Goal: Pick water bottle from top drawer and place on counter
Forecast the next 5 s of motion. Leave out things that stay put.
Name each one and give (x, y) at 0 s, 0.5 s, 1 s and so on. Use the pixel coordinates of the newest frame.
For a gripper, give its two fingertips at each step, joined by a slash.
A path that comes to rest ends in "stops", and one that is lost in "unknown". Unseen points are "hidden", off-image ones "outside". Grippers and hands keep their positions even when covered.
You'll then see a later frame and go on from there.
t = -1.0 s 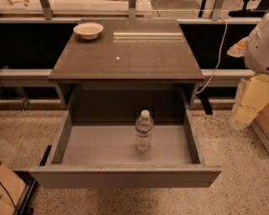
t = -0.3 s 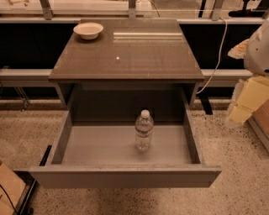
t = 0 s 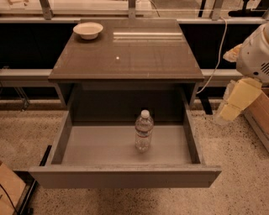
clear plastic water bottle: (144, 131) (144, 131) (144, 131) (144, 131) (144, 131) (144, 131) (143, 131) (144, 127) (148, 121) (157, 93) (164, 60)
robot gripper with yellow fingers: (219, 121)/(224, 57) (206, 126)/(211, 72) (197, 134)/(203, 81) (175, 145)/(184, 98) (158, 147)/(168, 107) (148, 146)/(156, 110) (138, 144)/(145, 114) (136, 132)/(139, 117) (139, 122)/(142, 111) (146, 95)/(149, 82) (153, 62)/(155, 49)

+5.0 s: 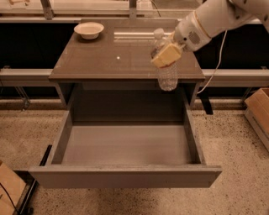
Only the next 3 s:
clear plastic water bottle: (164, 60) (167, 53) (167, 53) (164, 44) (160, 34) (160, 34) (158, 38)
robot gripper with yellow fingers: (153, 62)/(155, 49) (156, 54)/(158, 41) (154, 52)/(158, 41) (152, 42)/(155, 33) (148, 29)/(152, 23) (147, 28)/(152, 22) (142, 34)/(150, 24)

